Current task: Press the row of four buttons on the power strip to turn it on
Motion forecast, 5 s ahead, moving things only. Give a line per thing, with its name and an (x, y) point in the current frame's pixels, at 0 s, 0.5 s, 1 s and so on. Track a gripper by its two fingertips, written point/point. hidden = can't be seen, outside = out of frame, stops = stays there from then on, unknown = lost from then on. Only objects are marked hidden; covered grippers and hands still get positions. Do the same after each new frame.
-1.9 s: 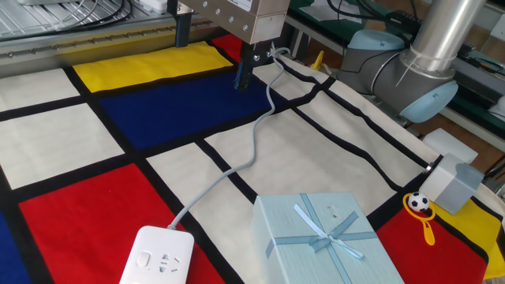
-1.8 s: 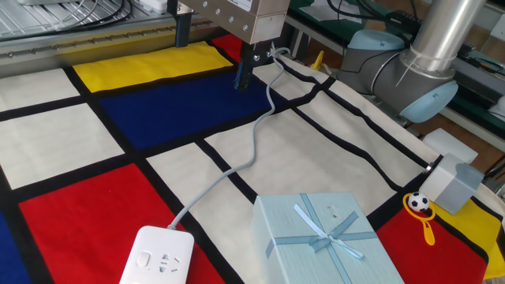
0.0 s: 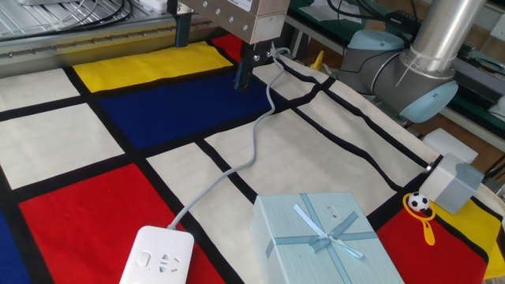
Schunk two-finger gripper: (181, 46)/(240, 88) (181, 46)/(240, 88) (170, 52)/(227, 96) (170, 58)/(218, 96) (175, 61)/(215, 92) (196, 75)/(218, 91) (216, 92)/(226, 98) (221, 96)/(231, 100) (225, 98)/(236, 102) stops

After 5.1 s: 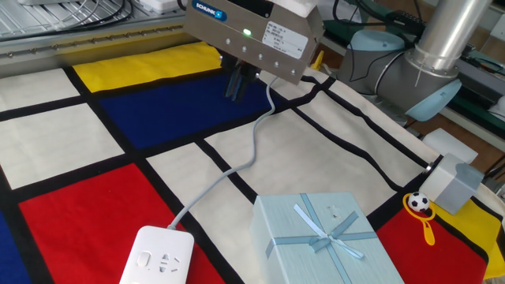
Schunk two-finger gripper: (228, 97)/(238, 101) (226, 97)/(236, 101) (237, 102)/(247, 106) (249, 110)/(260, 113) (230, 128)/(241, 131) (201, 195)/(214, 199) (206, 200)/(219, 205) (186, 213)/(199, 217) (159, 226)/(171, 230) (146, 241)/(184, 251) (143, 250)/(204, 265)

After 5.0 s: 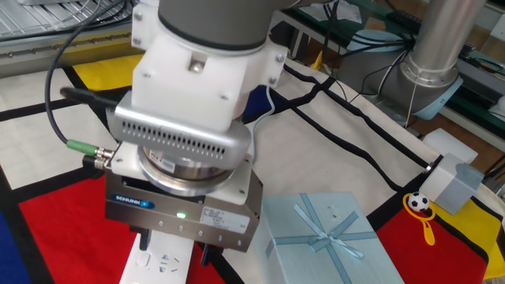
Schunk two-finger gripper: (143, 250)/(204, 265) (143, 259)/(204, 274) (143, 260)/(204, 276) (147, 256)/(207, 273) (155, 257)/(202, 272) (139, 262)/(197, 278) (138, 263)/(198, 278) stops

